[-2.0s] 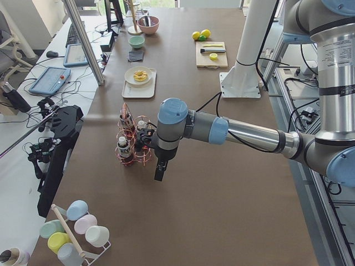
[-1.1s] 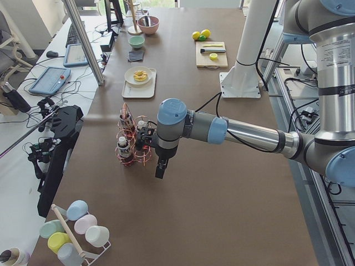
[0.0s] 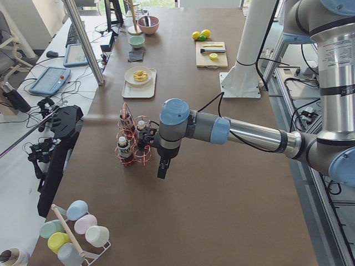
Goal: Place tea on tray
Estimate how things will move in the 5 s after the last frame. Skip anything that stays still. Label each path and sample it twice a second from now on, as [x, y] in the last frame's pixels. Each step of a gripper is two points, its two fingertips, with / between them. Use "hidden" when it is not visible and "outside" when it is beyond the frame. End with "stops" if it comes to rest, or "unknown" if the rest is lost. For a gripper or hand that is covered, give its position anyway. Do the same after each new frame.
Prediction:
tea bottle with white cap: [143, 137] [143, 137] [143, 137] [143, 137] [143, 137] [143, 137] [143, 137] [143, 137] [142, 134] [141, 131] [144, 120]
robot's left gripper: [162, 177]/[168, 158] [163, 176]/[168, 157] [163, 159]/[166, 140] [155, 143]/[158, 126] [149, 136]/[151, 120] [142, 130]/[144, 116] [140, 130]/[142, 117] [141, 131]/[143, 119] [141, 129]/[142, 123] [140, 125]/[141, 120] [136, 111]/[137, 106]

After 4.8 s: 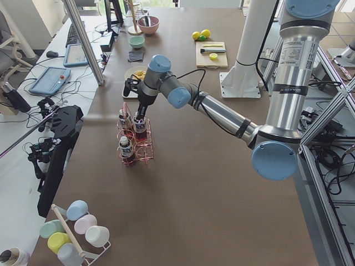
tea bottle with white cap: [140, 129] [149, 108] [157, 86] [170, 77] [176, 74] [180, 73] [183, 73] [183, 73] [183, 73] hidden hidden
robot's left gripper: [138, 119]/[139, 114] [138, 97]/[139, 92] [153, 73]/[154, 69] [168, 64]/[168, 61] [178, 61]/[179, 58] [181, 62]/[181, 59] [181, 63]/[181, 60] [181, 63]/[181, 59] [174, 64]/[175, 57] [161, 76]/[164, 69] [152, 95]/[157, 86]
robot's right gripper: [175, 8]/[173, 4] [176, 8]/[174, 4] [177, 8]/[174, 4] [177, 8]/[174, 4] [176, 8]/[174, 4] [177, 8]/[174, 5] [177, 8]/[174, 5] [174, 7]/[172, 3] [169, 10]/[168, 7] [171, 27]/[172, 24] [180, 46]/[181, 42]

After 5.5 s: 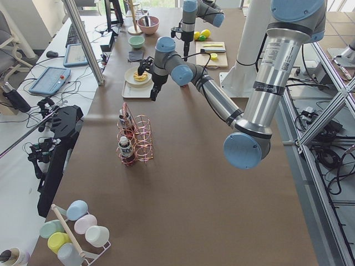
robot's left gripper: [154, 101]/[158, 91] [154, 101]/[159, 91] [154, 100]/[159, 91] [157, 102]/[162, 92] [169, 117]/[174, 106] [171, 124]/[175, 112] [170, 124]/[174, 112] [169, 125]/[174, 113] [169, 127]/[174, 114] [159, 151]/[167, 137] [160, 164]/[167, 148]
robot's right gripper: [184, 61]/[185, 56] [183, 64]/[184, 60] [182, 63]/[183, 61] [177, 59]/[177, 56] [155, 60]/[156, 57] [137, 68]/[138, 65] [135, 72]/[136, 69] [134, 71]/[136, 64] [146, 49]/[147, 43] [163, 22]/[161, 16] [174, 4]/outside

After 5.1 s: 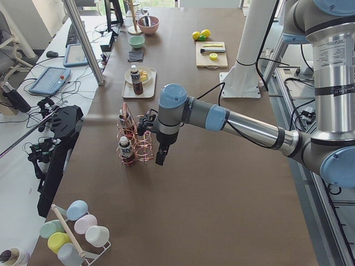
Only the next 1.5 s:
robot's left gripper: [161, 164]/[167, 147] [167, 172]/[172, 154] [174, 183]/[178, 164] [175, 186]/[179, 167]
robot's right gripper: [175, 2]/outside outside stops

